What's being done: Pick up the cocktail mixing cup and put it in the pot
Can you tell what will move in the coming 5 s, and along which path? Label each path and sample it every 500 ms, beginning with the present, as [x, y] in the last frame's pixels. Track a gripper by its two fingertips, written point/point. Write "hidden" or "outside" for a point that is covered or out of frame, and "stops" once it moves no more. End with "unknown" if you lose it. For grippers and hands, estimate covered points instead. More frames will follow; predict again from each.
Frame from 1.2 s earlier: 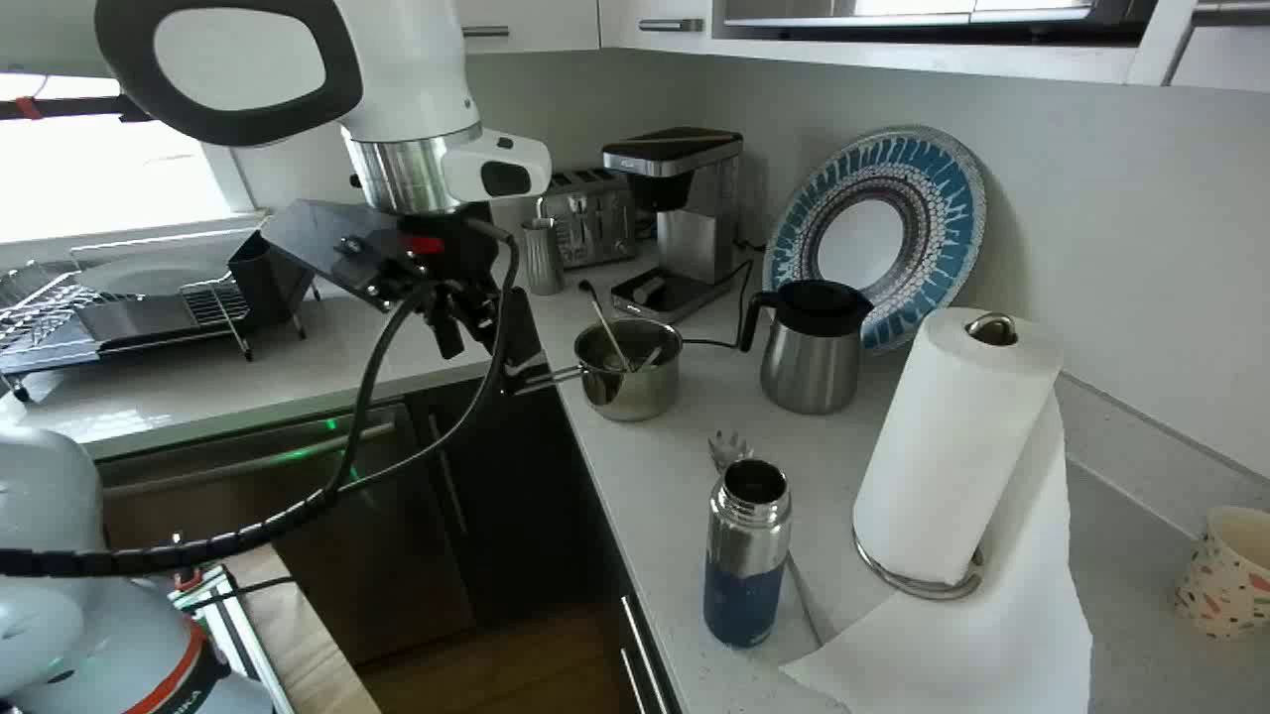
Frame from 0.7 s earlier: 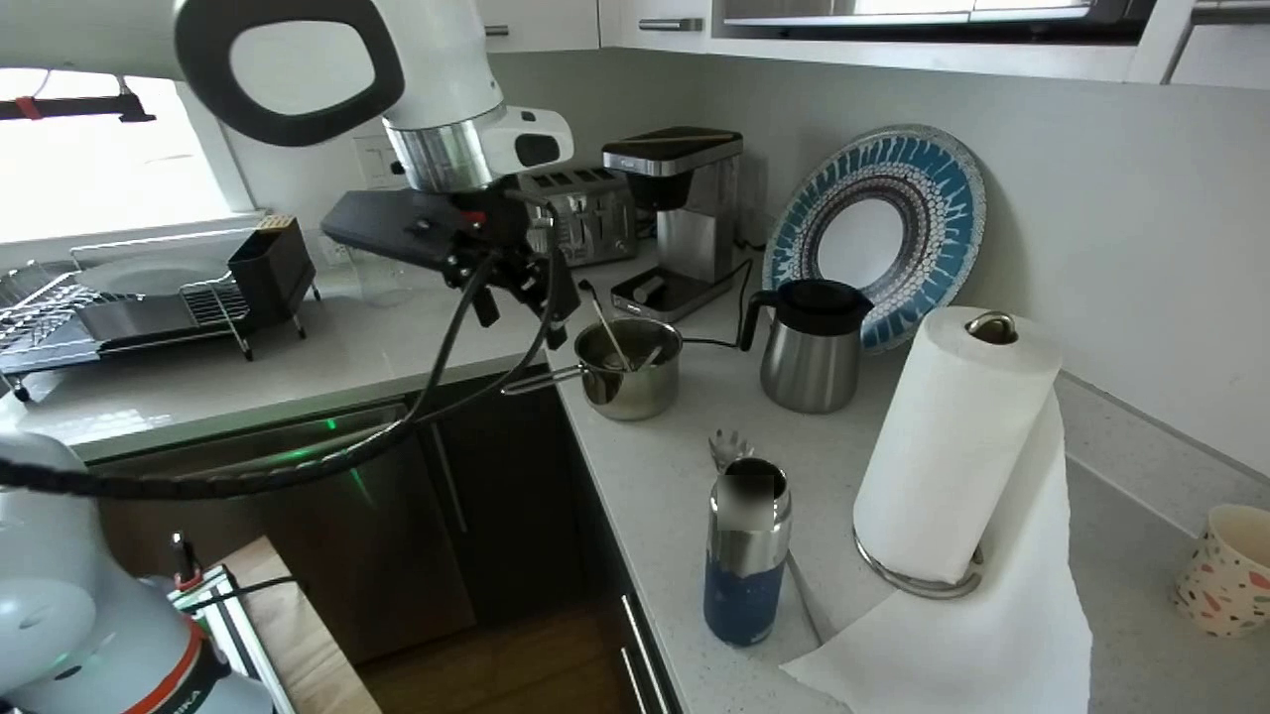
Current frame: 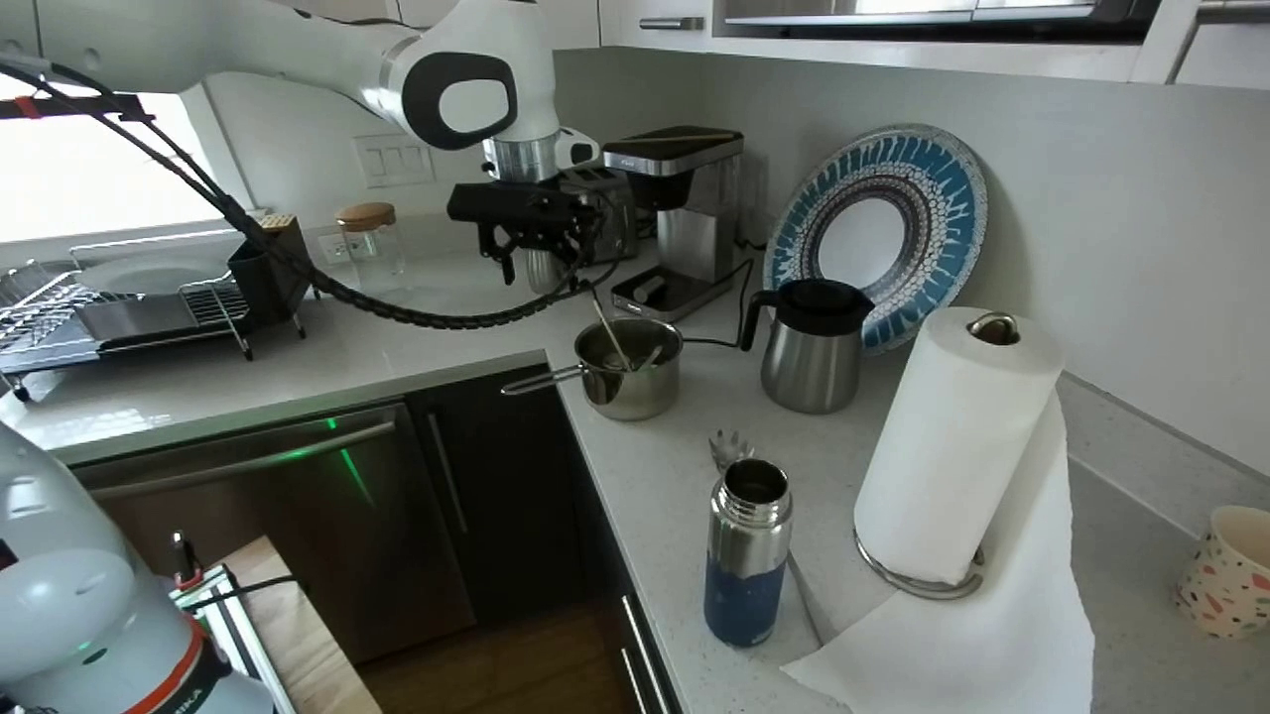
stainless steel cocktail mixing cup: [542, 256] [542, 256] [542, 256] [542, 256] [542, 256] [542, 256] [542, 256] [544, 259] [548, 262] [545, 260] [535, 219]
gripper: [574, 290]/[515, 285] [582, 284]/[524, 280] [583, 256]/[536, 262] [583, 246]/[538, 252] [593, 228]/[555, 229] [582, 201]/[549, 202] [583, 218]/[550, 214] [570, 235]/[542, 229] [575, 249]/[566, 247] [562, 246]/[557, 245] [553, 193]/[548, 192]

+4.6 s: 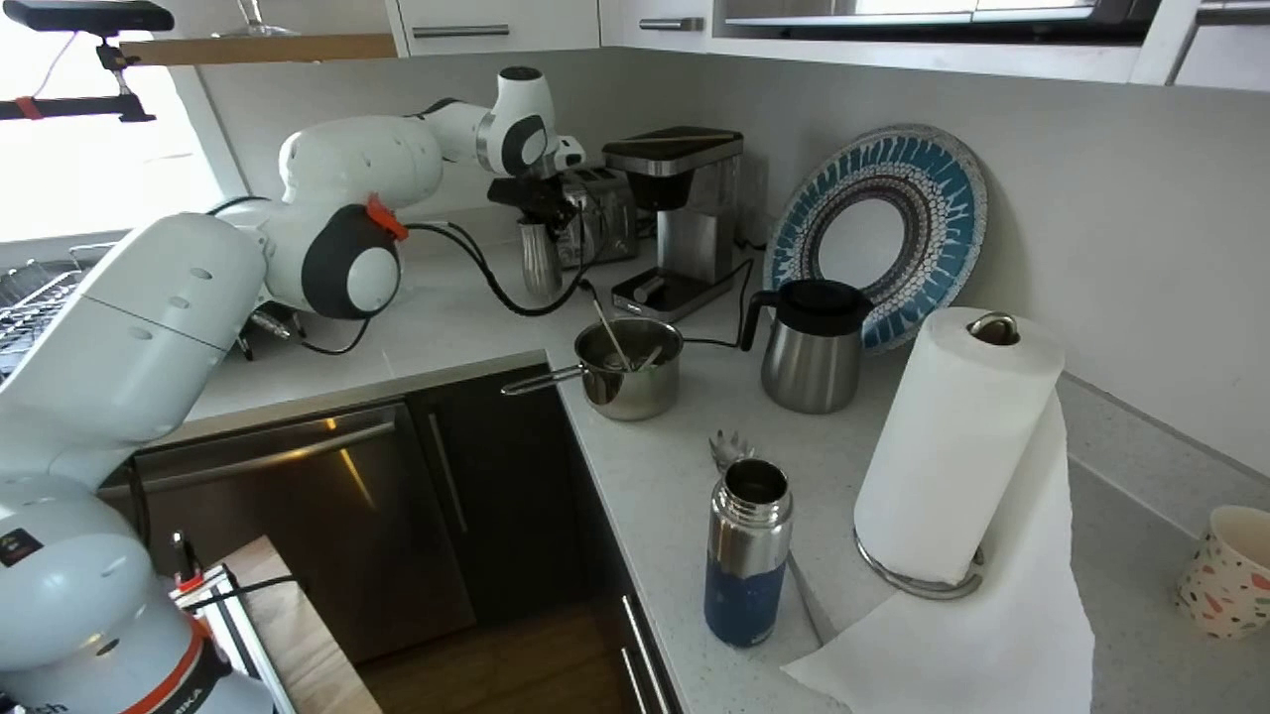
stainless steel cocktail mixing cup: [540, 256] [534, 210] [530, 190] [501, 163] [482, 152] [487, 150] [528, 149] [590, 190] [614, 272] [621, 312] [623, 332]
gripper: [558, 240]/[553, 239] [550, 181]/[546, 180] [549, 176]/[545, 176] [512, 136]/[509, 134] [483, 126]/[481, 124] [494, 127]/[493, 125] [515, 121]/[516, 118] [584, 183]/[586, 176] [615, 285]/[617, 278] [618, 326]/[620, 319] [625, 346]/[627, 339]

